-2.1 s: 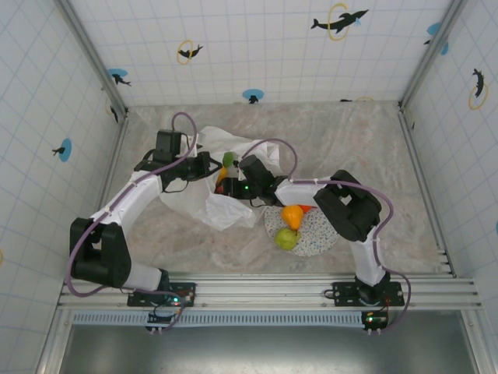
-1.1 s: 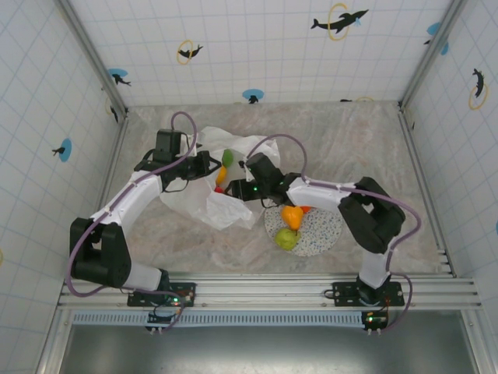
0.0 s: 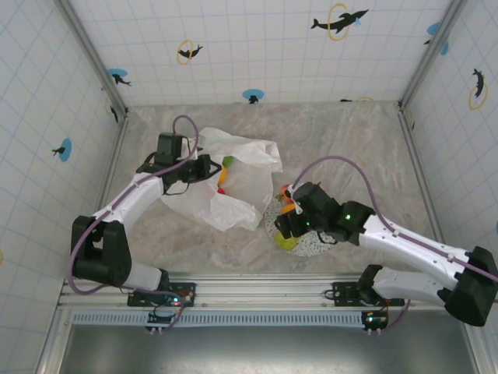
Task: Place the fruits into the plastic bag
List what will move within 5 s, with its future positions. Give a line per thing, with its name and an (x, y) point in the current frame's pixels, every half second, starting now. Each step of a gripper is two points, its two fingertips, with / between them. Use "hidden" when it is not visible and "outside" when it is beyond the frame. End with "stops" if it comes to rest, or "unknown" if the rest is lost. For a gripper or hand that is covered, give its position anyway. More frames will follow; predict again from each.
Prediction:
green pear: (286, 238) (286, 238) hidden hidden hidden hidden (257, 184) (242, 180) (232, 174) stops
robot's right gripper: (276, 223)/(299, 213) (277, 248)/(296, 231) (277, 249)/(293, 232) (278, 246)/(292, 230) (278, 245)/(289, 231) (265, 222)/(278, 213) (248, 189)/(260, 181) (237, 184)/(250, 180) (223, 172)/(238, 174) (218, 174)/(237, 177) (217, 178)/(233, 180)

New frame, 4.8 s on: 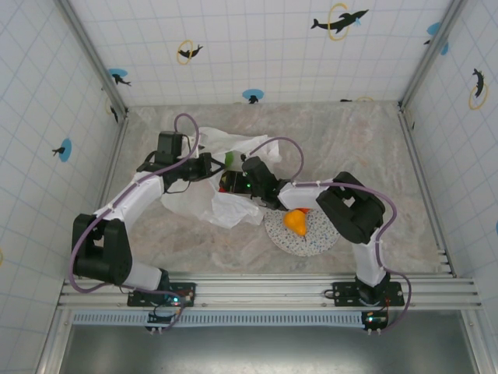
green pear: (230, 178) (231, 176) (238, 173) (245, 171) (247, 170) (247, 170) (247, 170) (237, 174) (233, 180) stops
robot's left gripper: (224, 167)/(224, 167) (224, 166)/(224, 166) (224, 166)/(224, 166) (224, 167)/(224, 167) (224, 167)/(224, 167) (224, 168)/(224, 168) (224, 168)/(224, 168) (218, 164)/(218, 164) (210, 157)/(210, 157) (213, 161)/(213, 161) (217, 161)/(217, 161)
robot's right gripper: (220, 177)/(239, 179) (211, 178)/(226, 179) (226, 181)/(246, 178) (248, 190)/(268, 184) (269, 199)/(287, 193) (276, 184)/(289, 183) (264, 176)/(273, 176) (264, 167)/(264, 167) (265, 173)/(266, 173) (265, 181)/(277, 179) (277, 202)/(300, 194)

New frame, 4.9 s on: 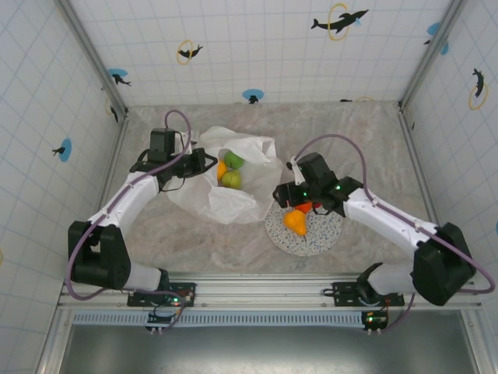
green pear: (231, 180) (231, 180) (231, 180) (231, 180) (231, 180) (231, 180) (229, 173) (227, 163) (227, 165) stops
yellow-orange pear: (295, 222) (295, 222) (295, 222) (293, 220) (286, 207) (262, 187) (246, 179) (233, 175) (230, 177) (235, 180) (243, 182)
green lime: (233, 159) (233, 159) (233, 159) (233, 159) (233, 159) (233, 159) (231, 156) (229, 152) stops
robot's right gripper: (274, 195)/(296, 189) (288, 227)/(312, 217) (286, 229)/(308, 219) (284, 226)/(301, 218) (279, 214)/(295, 206) (254, 190)/(269, 180) (231, 186)/(245, 177) (219, 183)/(233, 177) (217, 176)/(234, 172) (221, 176)/(241, 171) (246, 189)/(267, 180)

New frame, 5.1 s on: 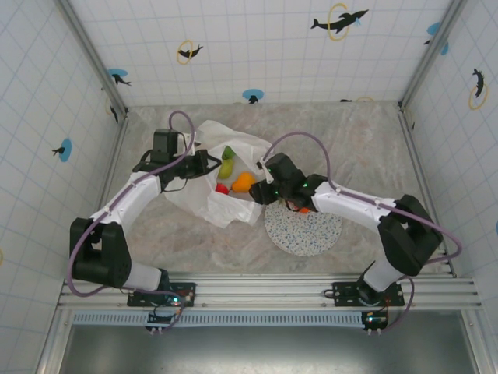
orange tangerine: (303, 204) hidden hidden hidden (295, 204) (292, 202) (282, 196) (267, 190) (247, 184) (226, 179) (226, 180)
robot's right gripper: (251, 191)/(271, 183) (271, 204)/(288, 194) (291, 205)/(311, 195) (289, 215)/(306, 203) (290, 211)/(310, 198) (290, 211)/(303, 202) (292, 206)/(303, 200) (251, 188)/(261, 181) (225, 181)/(235, 175) (219, 169)/(233, 164) (220, 169)/(237, 162)

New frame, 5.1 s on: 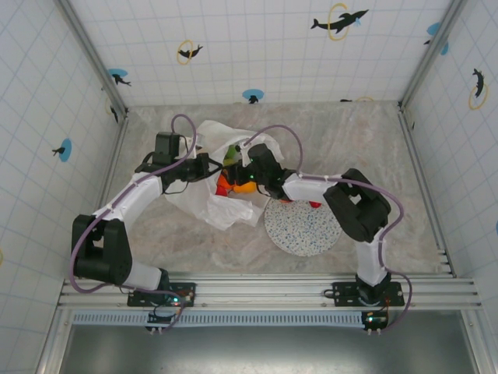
pinkish-red fruit with green leaves: (286, 194) (286, 194) (286, 194) (286, 194) (284, 197) (283, 204) (284, 204) (283, 201) (276, 194) (268, 185) (259, 177)
robot's right gripper: (221, 169)/(239, 162) (237, 180)/(255, 170) (254, 195)/(268, 181) (283, 191)/(301, 181) (272, 191)/(290, 182) (274, 208)/(291, 197) (279, 216)/(294, 204) (280, 213)/(292, 204) (276, 193)/(289, 185) (266, 190)/(278, 180) (254, 187)/(266, 178)

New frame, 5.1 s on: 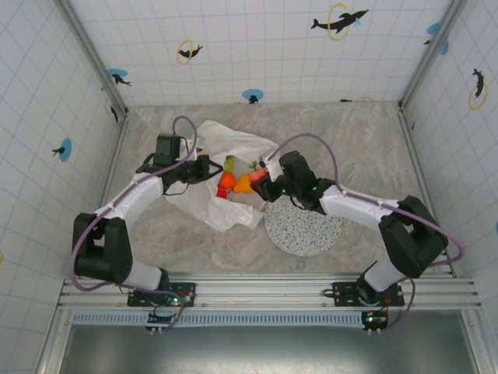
pinkish-red fruit with green leaves: (258, 175) (240, 174) (232, 161) (232, 161) (233, 161) (237, 164) (241, 166) stops
robot's right gripper: (252, 185)/(263, 177) (235, 183)/(246, 174) (226, 167)/(239, 162) (228, 157)/(242, 154) (225, 160)/(244, 155) (224, 160)/(246, 152) (230, 171)/(249, 161) (253, 183)/(269, 173) (309, 178)/(334, 176) (306, 193)/(329, 193) (304, 195)/(324, 194)

